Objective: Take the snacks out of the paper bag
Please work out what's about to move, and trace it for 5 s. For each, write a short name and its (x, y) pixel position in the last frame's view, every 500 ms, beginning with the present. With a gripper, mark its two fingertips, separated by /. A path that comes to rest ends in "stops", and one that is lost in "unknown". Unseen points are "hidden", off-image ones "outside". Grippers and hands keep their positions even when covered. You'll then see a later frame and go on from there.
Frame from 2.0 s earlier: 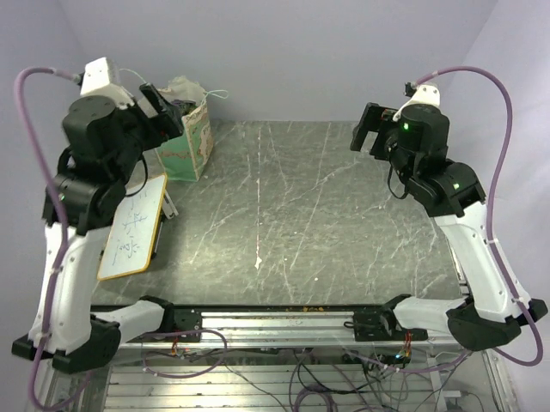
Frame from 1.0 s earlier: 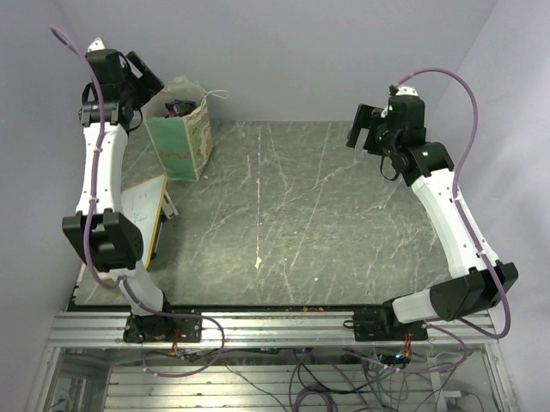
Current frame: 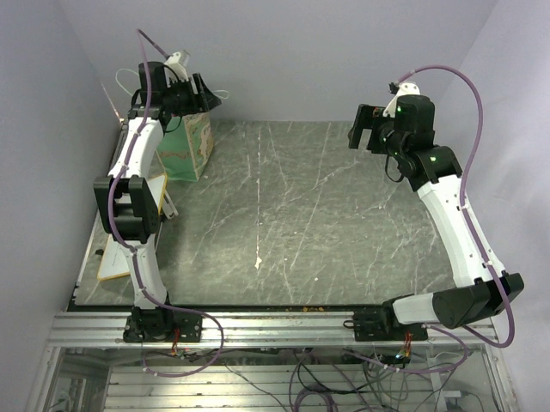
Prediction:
green paper bag: (180, 130) (180, 130) (197, 138) (234, 162) (261, 196) (277, 215) (277, 215) (277, 215) (277, 215) (278, 215) (274, 200)
robot's left gripper: (210, 104)/(223, 103) (214, 108)/(214, 108) (226, 117)/(226, 117) (261, 146)/(261, 146) (293, 195)/(293, 195) (313, 212)/(315, 213) (266, 164)/(296, 173) (222, 155)/(245, 150) (246, 154)/(258, 150) (262, 148)/(262, 148) (258, 131)/(258, 131)
robot's right gripper: (350, 134)/(384, 137) (350, 134)/(384, 138) (352, 137)/(386, 142) (353, 149)/(385, 156) (353, 169)/(385, 177) (357, 180)/(388, 189) (354, 186)/(385, 194) (342, 181)/(371, 189) (322, 197)/(337, 191) (317, 212)/(323, 207) (310, 210)/(311, 209)

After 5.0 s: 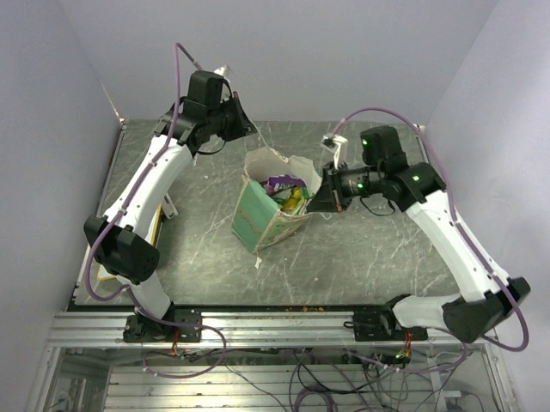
green paper bag: (274, 200) (236, 183) (234, 198) (235, 209) (237, 213) (236, 213) (235, 212) (235, 211) stops
purple candy packet: (282, 186) (244, 174) (244, 185) (249, 200) (253, 207) (253, 209) (252, 207) (249, 204) (248, 203) (252, 204) (302, 160)
green and yellow candy packet: (283, 197) (245, 185) (245, 198) (250, 213) (253, 219) (253, 220) (253, 220) hidden hidden (238, 195) (241, 199)
green and yellow candy packet: (291, 201) (251, 190) (251, 205) (256, 220) (259, 227) (258, 228) (257, 228) hidden hidden (252, 222) (253, 217)
green and yellow candy packet: (299, 205) (258, 198) (259, 214) (263, 225) (265, 230) (264, 231) (262, 232) hidden hidden (259, 227) (261, 224)
robot's left gripper: (256, 130)/(256, 130) (234, 104)/(234, 104) (245, 134)/(245, 134) (256, 161)/(256, 161) (249, 154)/(249, 154) (244, 162)/(244, 162) (247, 164)/(247, 164) (242, 161)/(242, 161) (239, 157)/(239, 157) (231, 150)/(231, 150) (227, 148)/(227, 148)
robot's right gripper: (307, 209)/(307, 208) (269, 218)/(270, 217) (279, 248)/(280, 247) (282, 249)/(286, 245) (279, 227)/(293, 208) (273, 241)/(274, 215) (264, 234)/(262, 211) (258, 215)/(260, 197) (257, 205)/(258, 202) (262, 212)/(263, 209) (303, 166)/(305, 165)

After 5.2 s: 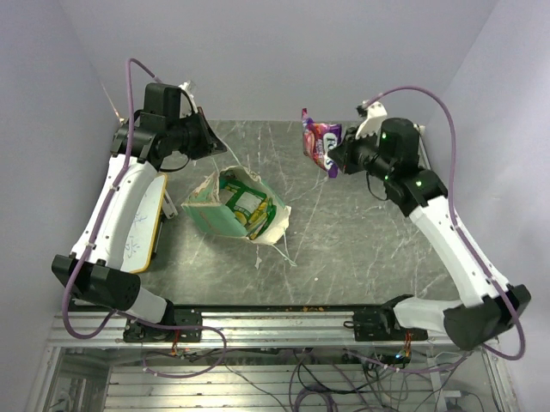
purple candy packet: (321, 144) (318, 156) (353, 191) (367, 198) (372, 200) stops
green and yellow candy packet: (242, 201) (242, 201) (244, 202) (245, 203) (247, 204) (248, 204) (248, 205) (244, 205) (238, 203) (238, 205) (256, 201)
green and yellow candy packet: (253, 215) (254, 216) (255, 217) (256, 218) (255, 218) (253, 219) (252, 219) hidden (251, 224) stops
green and yellow candy packet: (261, 222) (261, 222) (263, 224) (264, 225) hidden hidden hidden hidden (258, 231) stops
robot's left gripper: (226, 149)/(226, 149) (227, 151)/(227, 151) (228, 155)/(228, 155) (229, 158)/(229, 158) (232, 163)/(232, 163) (232, 173)/(232, 173) (229, 178)/(229, 178) (229, 181)/(229, 181) (229, 186)/(229, 186) (224, 179)/(224, 179) (226, 169)/(226, 169)
robot's right gripper: (329, 153)/(331, 152) (322, 155)/(323, 156) (364, 200)/(365, 201) (385, 209)/(392, 213) (333, 169)/(345, 169) (257, 243)/(258, 218) (256, 234)/(252, 214) (250, 229)/(245, 210) (236, 208)/(234, 201) (237, 205)/(237, 203) (262, 199)/(262, 196)

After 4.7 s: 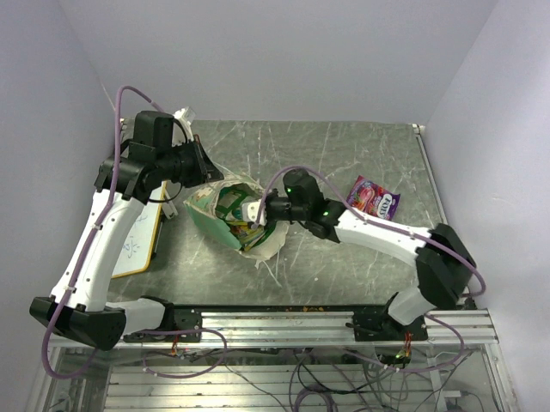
green and yellow candy packet: (239, 207) (272, 196) (339, 177) hidden (375, 197) stops
teal and blue snack packet: hidden (229, 204) (231, 206) (233, 208) (233, 209) (233, 209) (233, 209) (235, 214) stops
robot's left gripper: (224, 176)/(224, 176) (227, 167)/(227, 167) (226, 171)/(226, 171) (229, 175)/(229, 175) (229, 176)/(229, 176) (230, 177)/(230, 177) (230, 179)/(230, 179) (237, 185)/(237, 185) stops
robot's right gripper: (243, 207)/(243, 204) (273, 194)/(274, 192) (335, 173)/(337, 172) (380, 191)/(382, 190) (369, 203)/(370, 202) (361, 208)/(369, 201) (355, 197)/(374, 183) (296, 231)/(306, 212) (258, 256)/(255, 233) (265, 252)/(256, 235) (260, 245)/(253, 232)

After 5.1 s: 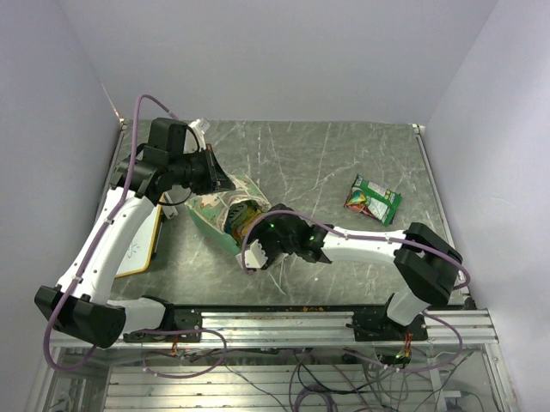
green and yellow candy packet: (250, 226) (249, 225) (249, 222) (245, 223) hidden hidden (373, 193) stops
robot's left gripper: (236, 187)/(236, 187) (234, 188)/(234, 188) (230, 180)/(230, 180) stops
robot's right gripper: (257, 244)/(250, 230) (250, 236)/(249, 234) (251, 233)/(250, 231) (264, 220)/(263, 217) (333, 178)/(334, 176) (373, 163)/(375, 162) (381, 171)/(383, 172) (378, 180)/(380, 180) (368, 180)/(370, 180) (357, 185)/(367, 185) (348, 161)/(378, 166)

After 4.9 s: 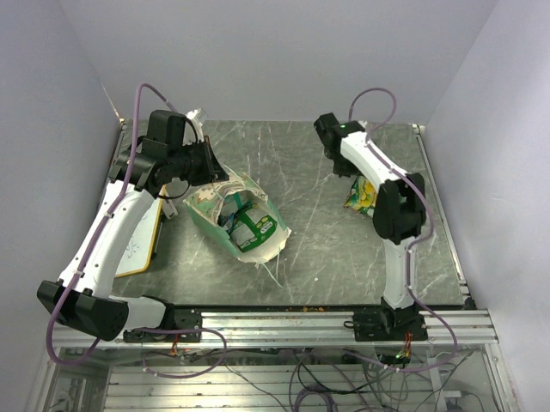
green and yellow candy packet: (252, 227) (252, 229) (252, 230) (252, 231) (252, 230) (251, 228) (251, 225) (255, 232) (257, 238) (278, 230) hidden
robot's left gripper: (228, 177)/(228, 177) (233, 181)/(233, 181) (237, 189)/(237, 189) (237, 189)/(237, 189) (238, 190)/(238, 190) (237, 194)/(237, 194) (236, 195)/(236, 195) (233, 186)/(233, 186) (236, 182)/(236, 182) stops
robot's right gripper: (352, 175)/(372, 177) (303, 199)/(327, 183) (263, 261)/(256, 237) (257, 255)/(248, 240) (253, 254)/(245, 239) (252, 245)/(245, 232) (246, 237)/(245, 236) (248, 240)/(247, 238) (258, 240)/(258, 238) (281, 226)/(281, 225) (330, 163)/(332, 163)

